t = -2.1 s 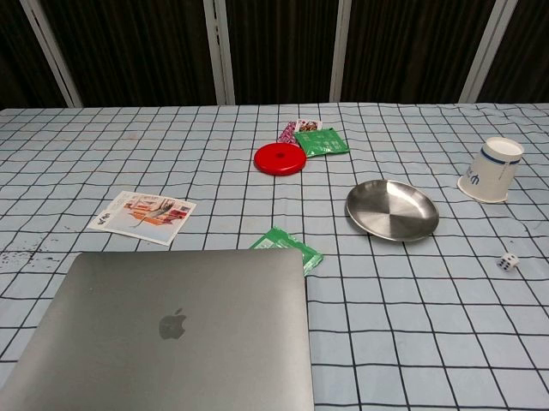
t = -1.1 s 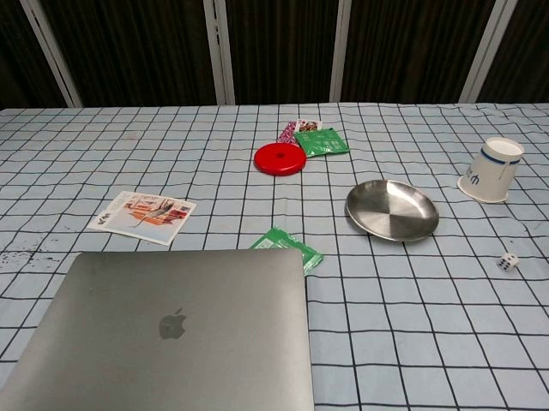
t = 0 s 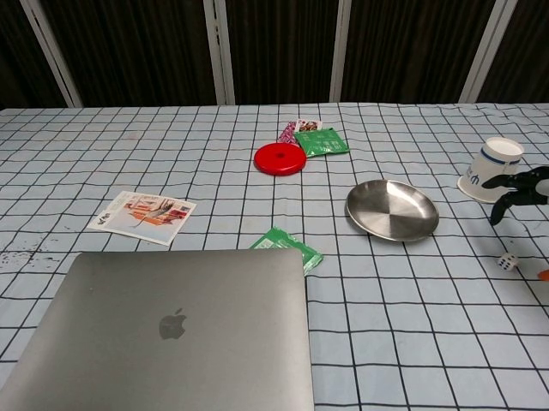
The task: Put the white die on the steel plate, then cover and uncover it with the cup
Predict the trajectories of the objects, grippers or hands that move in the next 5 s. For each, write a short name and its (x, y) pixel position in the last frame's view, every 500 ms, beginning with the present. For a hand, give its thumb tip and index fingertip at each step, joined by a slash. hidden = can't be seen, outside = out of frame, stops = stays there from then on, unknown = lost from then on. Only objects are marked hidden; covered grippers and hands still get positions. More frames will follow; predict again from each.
white die: (508, 262) (508, 262) (508, 262) (508, 262) (509, 262) (503, 251) (462, 226) (385, 205) (372, 192) (385, 200) (387, 204)
five-fingered robot hand: (538, 276)/(492, 223) (532, 276)/(494, 236) (518, 273)/(490, 245) (513, 271)/(497, 251) (513, 269)/(504, 254) (506, 257)/(499, 243) (466, 232)/(458, 217) (388, 210)/(382, 196) (374, 196)/(370, 184) (386, 204)/(382, 192) (395, 212)/(382, 191)

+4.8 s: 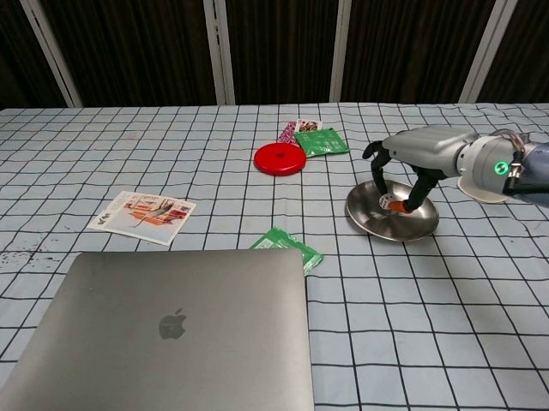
white paper cup: (492, 170) (492, 170) (492, 170) (492, 170) (492, 170) (492, 170) (492, 170) (492, 170) (495, 172) (491, 168) (455, 161)
five-fingered robot hand: (389, 205)/(384, 193) (404, 223)/(379, 188) (420, 188)/(387, 124) (489, 171)/(457, 106) (502, 171)/(474, 117) (503, 170)/(491, 130) (502, 167)/(494, 135) (501, 165)/(495, 139) (504, 167)/(498, 141) (500, 161)/(493, 136) (467, 154)/(455, 128)

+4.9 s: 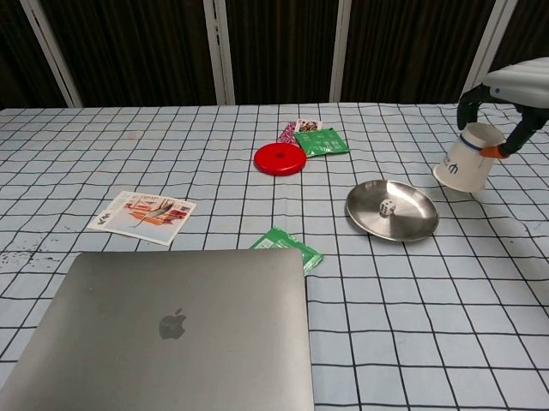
white paper cup: (469, 158) (400, 171) (381, 178) (385, 187) (389, 190) (385, 189) (377, 178) (407, 178) (389, 189) (381, 190) (396, 182)
round steel plate: (392, 211) (392, 211) (392, 211) (392, 211) (392, 211) (391, 210) (385, 205) (392, 198) (390, 206) (389, 209) (398, 205)
five-fingered robot hand: (480, 152)/(470, 126) (413, 166)/(396, 137) (393, 173)/(377, 143) (396, 182)/(381, 154) (399, 186)/(384, 157) (393, 186)/(379, 158) (386, 176)/(374, 146) (417, 176)/(403, 147) (400, 187)/(384, 157) (391, 188)/(376, 158) (405, 180)/(393, 152)

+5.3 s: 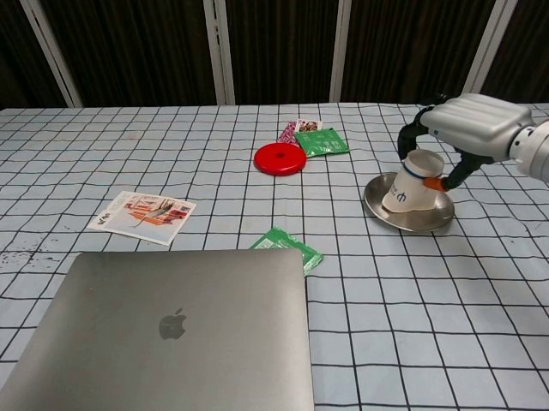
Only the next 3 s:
white paper cup: (414, 182) (401, 194) (404, 167) (498, 117) (515, 151) (505, 173) (501, 177)
five-fingered robot hand: (424, 182)/(410, 154) (400, 201)/(381, 173) (400, 174)/(387, 146) (493, 118)/(486, 85) (511, 147)/(501, 123) (509, 177)/(498, 145) (516, 160)/(508, 101)

